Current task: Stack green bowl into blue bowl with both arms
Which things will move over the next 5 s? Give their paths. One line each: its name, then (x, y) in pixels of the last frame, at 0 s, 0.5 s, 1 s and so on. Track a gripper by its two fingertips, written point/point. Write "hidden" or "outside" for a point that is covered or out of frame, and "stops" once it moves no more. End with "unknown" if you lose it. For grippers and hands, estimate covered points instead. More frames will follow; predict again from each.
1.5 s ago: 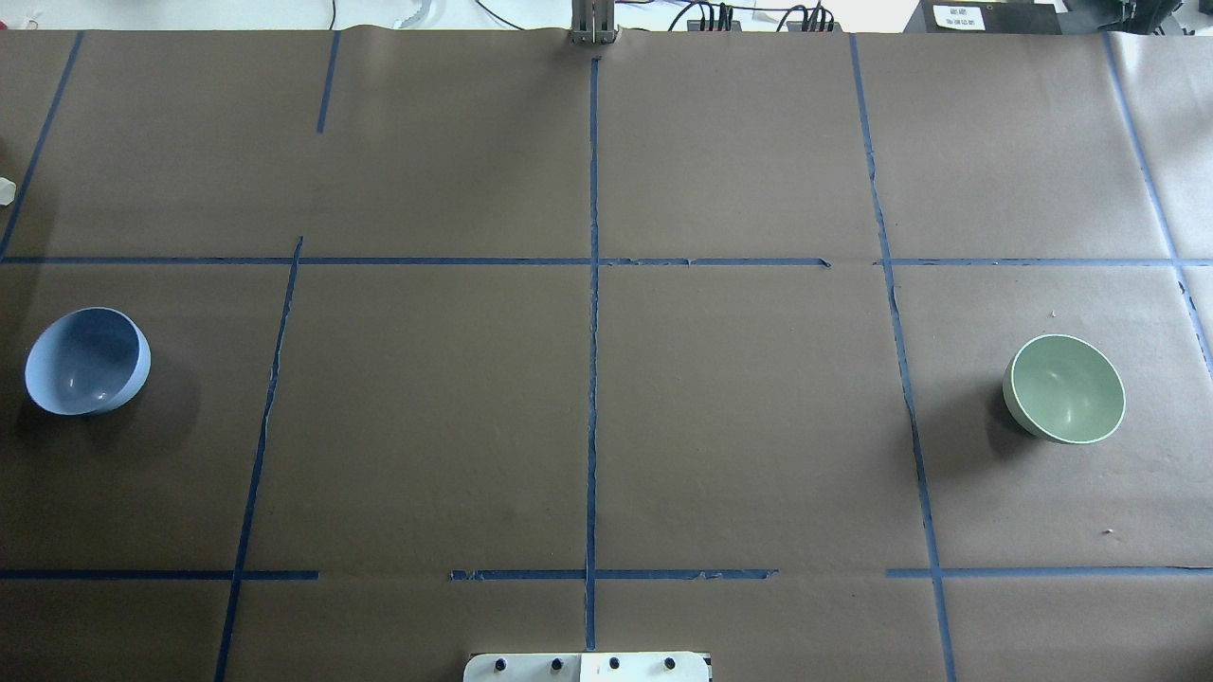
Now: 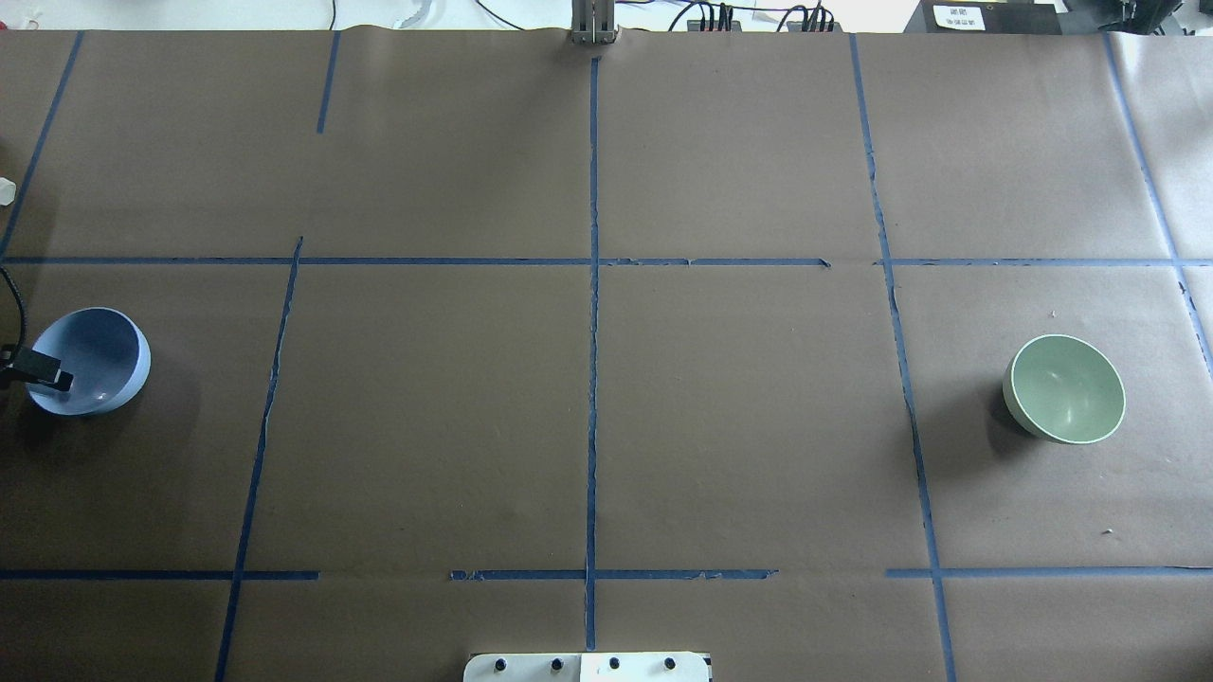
blue bowl: (87, 362) (110, 359) (206, 297) (391, 256) (574, 327) (605, 354) (593, 354) (580, 352) stops
robot's left gripper: (18, 382)/(78, 385) (70, 383)/(80, 383) (162, 323)/(166, 322) (384, 284)/(388, 282) (553, 358)/(557, 356) (563, 380)/(567, 379) (529, 379)/(559, 368) (370, 299)/(443, 285) (55, 186)/(133, 197) outside outside
robot's right gripper: outside outside outside outside outside outside outside outside (1185, 274)/outside (1154, 300)/outside (1101, 337)/(1168, 344)

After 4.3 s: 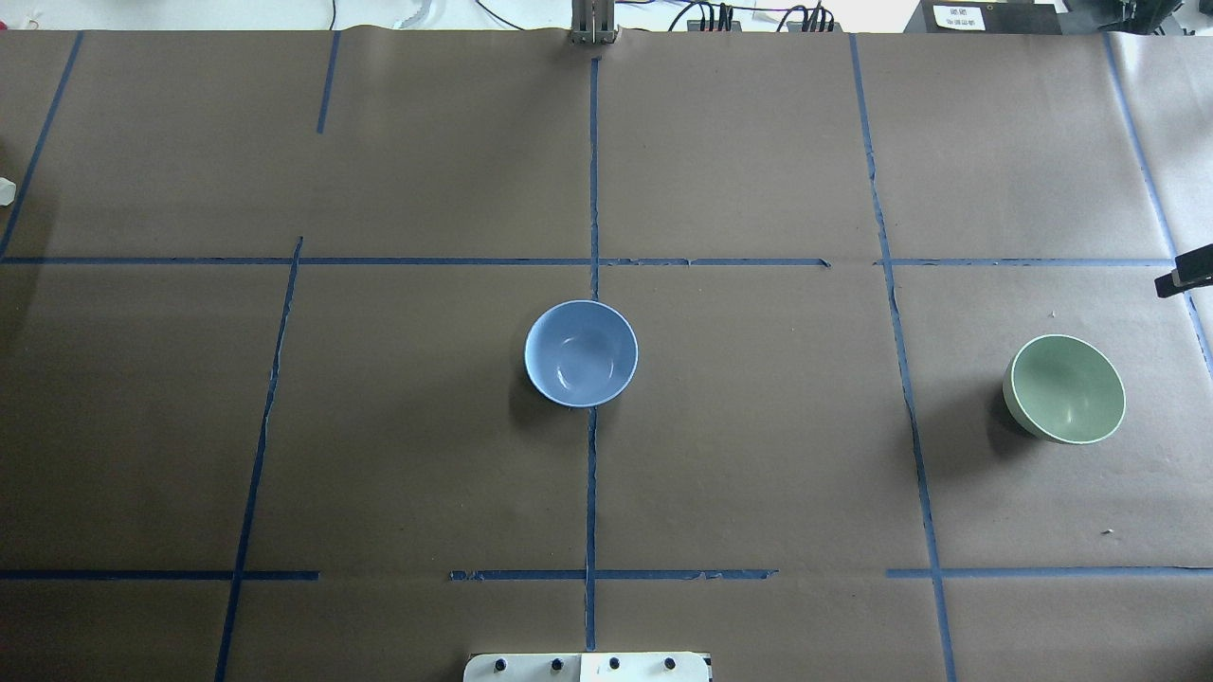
blue bowl: (580, 352) (580, 352) (580, 352) (580, 352) (580, 352) (580, 352) (580, 352) (580, 352) (580, 352) (604, 344) (629, 335)
green bowl: (1063, 388) (1063, 388) (1056, 387) (1048, 386) (1027, 373) (878, 287) (664, 255) (581, 313) (574, 340) (598, 338) (640, 333)
robot's right gripper: (1161, 288)/outside (1127, 318)/(1195, 326) (1083, 366)/(1143, 370) (1081, 392)/(1119, 393) (1065, 381)/(1068, 381) (921, 283)/(924, 284) (707, 281)/(710, 283) (625, 342)/(628, 344) (620, 371)/(623, 372) (624, 371)/(632, 375) (647, 299)/(701, 319)

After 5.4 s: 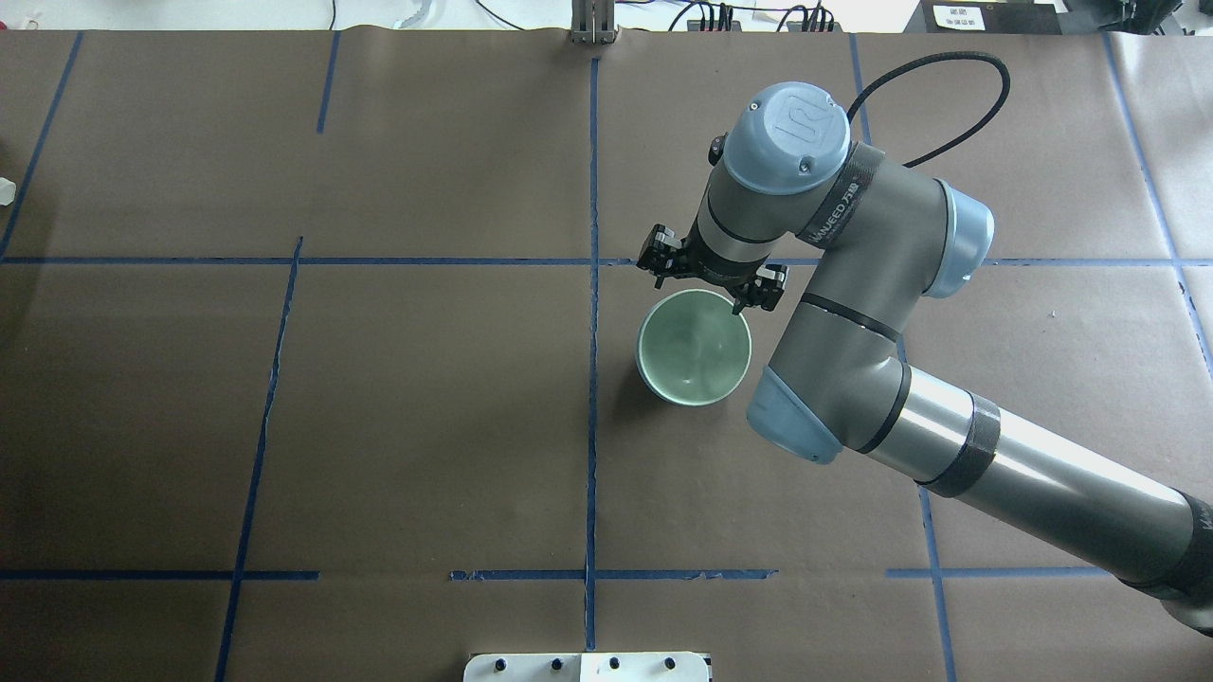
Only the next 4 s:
robot's right gripper: (663, 282)/(734, 305) (730, 244)/(805, 260) (980, 189)/(1056, 186) outside outside outside outside stops

